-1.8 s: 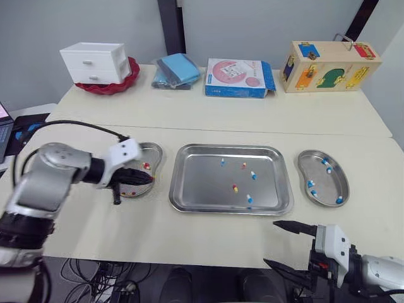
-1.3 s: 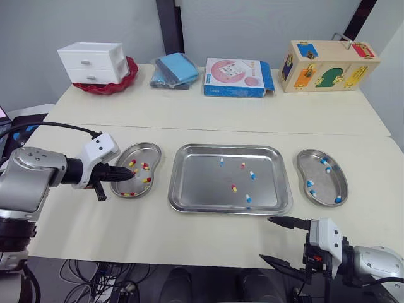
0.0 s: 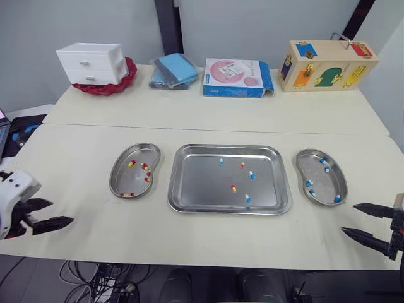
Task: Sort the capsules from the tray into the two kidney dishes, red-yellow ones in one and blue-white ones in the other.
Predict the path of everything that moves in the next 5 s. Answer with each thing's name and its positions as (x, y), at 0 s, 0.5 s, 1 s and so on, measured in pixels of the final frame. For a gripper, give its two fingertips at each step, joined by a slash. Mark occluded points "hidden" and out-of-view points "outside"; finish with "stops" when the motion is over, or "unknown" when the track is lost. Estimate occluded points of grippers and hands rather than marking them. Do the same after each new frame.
blue-white capsule: (220, 162) (220, 162) (220, 162) (220, 162) hidden hidden hidden hidden (255, 157) (324, 174) (331, 197)
left gripper: (53, 203)/(74, 219) (56, 211)/(76, 227) (129, 208)/(143, 237) (156, 211)/(177, 238) (148, 207)/(172, 232) (142, 204)/(169, 227) (142, 203)/(169, 226) (141, 201)/(169, 225) (157, 208)/(179, 242) (173, 215)/(188, 256) (170, 217)/(184, 257)
right gripper: (353, 206)/(341, 228) (364, 206)/(352, 228) (327, 186)/(319, 212) (264, 161)/(247, 181) (240, 161)/(226, 176) (220, 161)/(210, 171) (218, 162)/(212, 169) (216, 163)/(214, 166) (256, 156)/(255, 159) (325, 168)/(321, 172) (337, 170)/(321, 180)

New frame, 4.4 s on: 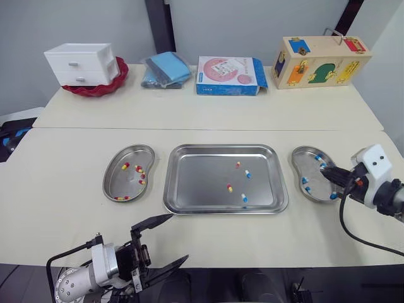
blue-white capsule: (322, 168) (331, 197) hidden (331, 198) stops
left gripper: (174, 215)/(189, 255) (171, 218)/(186, 258) (159, 212)/(175, 249) (123, 200)/(145, 229) (94, 208)/(117, 234) (116, 199)/(135, 226) (160, 179)/(171, 209) (206, 162)/(211, 191) (233, 167)/(236, 195) (235, 171)/(239, 196) (237, 175)/(241, 196)
right gripper: (322, 168)/(321, 171) (338, 169)/(323, 177) (336, 179)/(318, 198) (329, 207)/(321, 236) (314, 218)/(309, 250) (307, 217)/(299, 249) (292, 213)/(280, 245) (294, 212)/(276, 240) (294, 212)/(273, 238) stops

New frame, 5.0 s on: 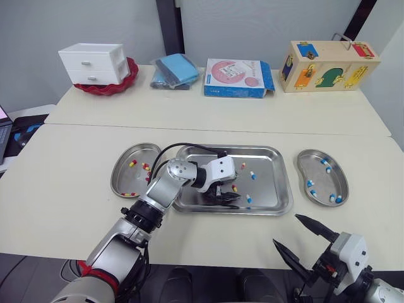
red-yellow capsule: (234, 188) hidden hidden hidden hidden hidden hidden (142, 174) stops
left gripper: (237, 175)/(241, 196) (237, 184)/(238, 187) (229, 182)/(230, 186) (179, 169)/(180, 172) (145, 160)/(147, 163) (137, 155)/(146, 165) (123, 158)/(141, 177) (94, 178)/(113, 197) (58, 199)/(79, 218) (102, 203)/(120, 228) (146, 206)/(161, 238)
right gripper: (295, 215)/(273, 239) (297, 218)/(275, 243) (294, 219)/(273, 244) (282, 219)/(266, 251) (274, 217)/(263, 253) (274, 216)/(263, 251) (292, 220)/(281, 253) (327, 220)/(317, 249) (356, 212)/(344, 235) (322, 192)/(310, 216) (288, 171)/(276, 196)

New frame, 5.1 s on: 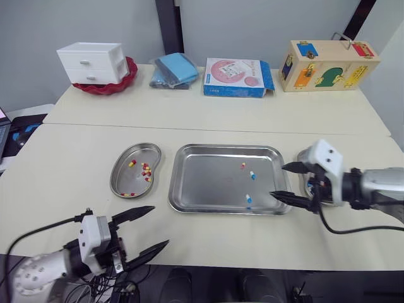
blue-white capsule: (248, 198) (248, 198) hidden hidden hidden (336, 181) (327, 188) (323, 196) (328, 198) stops
left gripper: (155, 207)/(169, 240) (169, 211)/(185, 248) (170, 211)/(186, 247) (173, 211)/(188, 249) (180, 212)/(194, 254) (187, 213)/(199, 259) (188, 211)/(200, 256) (188, 209)/(201, 253) (168, 200)/(182, 236) (124, 201)/(139, 229) (116, 192)/(130, 219)
right gripper: (282, 167)/(269, 193) (254, 179)/(244, 198) (250, 190)/(245, 200) (264, 193)/(262, 196) (301, 187)/(299, 190) (338, 181)/(336, 184) (341, 177)/(329, 186) (346, 174)/(323, 189) (328, 183)/(310, 203) (317, 208)/(306, 234) (310, 221)/(301, 250)

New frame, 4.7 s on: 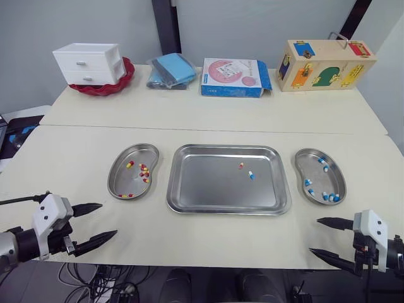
left gripper: (103, 205)/(118, 231) (124, 184)/(138, 211) (179, 162)/(189, 188) (223, 156)/(234, 178) (238, 159)/(248, 179) (244, 163)/(249, 173) (241, 166)/(244, 170) (211, 163)/(214, 167) (168, 163)/(169, 167) (143, 166)/(145, 170) (138, 163)/(144, 169)
right gripper: (317, 220)/(309, 249) (306, 222)/(296, 251) (295, 219)/(281, 244) (294, 218)/(274, 237) (296, 218)/(273, 235) (297, 217)/(274, 234) (296, 218)/(273, 236) (286, 221)/(268, 247) (275, 218)/(263, 253) (272, 211)/(262, 247) (272, 211)/(261, 246)

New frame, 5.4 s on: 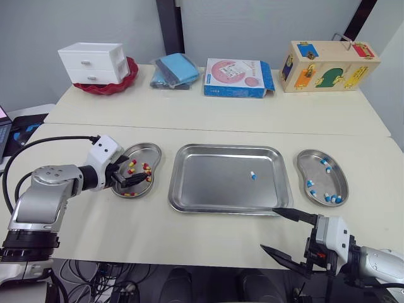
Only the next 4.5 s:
blue-white capsule: (252, 175) (252, 175) (252, 175) (252, 175) (251, 175) (251, 175) (251, 175) (270, 173) (295, 171) (320, 169)
left gripper: (129, 158)/(149, 174) (113, 170)/(130, 190) (96, 183)/(111, 206) (93, 194)/(105, 221) (139, 199)/(148, 232) (162, 199)/(179, 234) (163, 203)/(183, 237) (168, 206)/(185, 241) (173, 208)/(188, 246) (179, 209)/(191, 251)
right gripper: (272, 210)/(260, 245) (300, 212)/(289, 245) (327, 215)/(319, 245) (344, 214)/(337, 243) (318, 200)/(309, 228) (278, 172)/(261, 189) (257, 168)/(243, 179) (273, 169)/(264, 176) (297, 169)/(291, 174) (321, 169)/(319, 172)

